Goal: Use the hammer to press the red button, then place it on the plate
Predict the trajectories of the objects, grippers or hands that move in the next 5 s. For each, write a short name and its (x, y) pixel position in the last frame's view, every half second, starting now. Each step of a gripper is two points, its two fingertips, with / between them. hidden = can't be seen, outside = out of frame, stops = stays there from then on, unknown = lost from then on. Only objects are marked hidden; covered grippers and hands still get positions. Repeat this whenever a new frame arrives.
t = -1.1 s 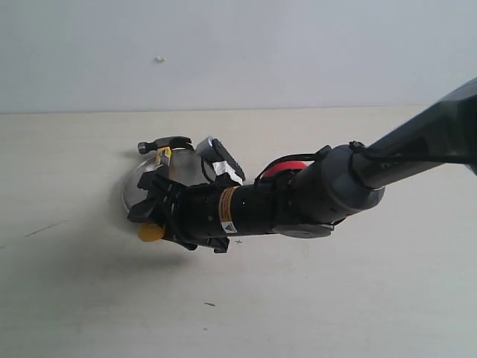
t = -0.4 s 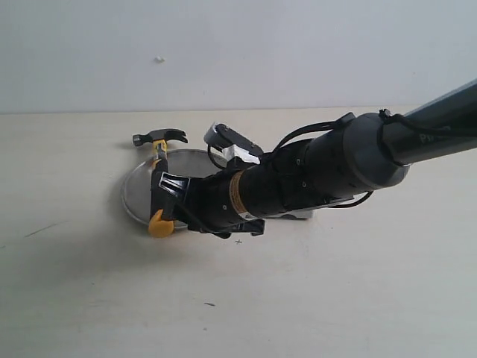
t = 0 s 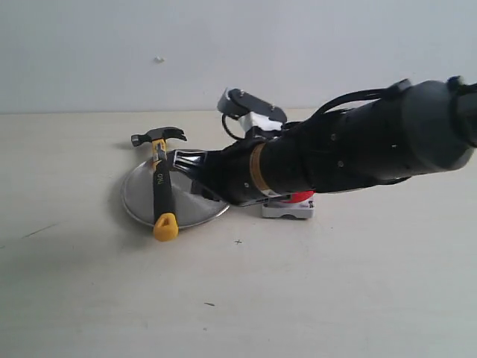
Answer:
robot's right gripper: (186, 187)/(199, 191) (354, 125)/(354, 125) outside (476, 178)/(476, 178) (461, 196)/(462, 196) (456, 202)/(456, 202) outside outside outside outside outside

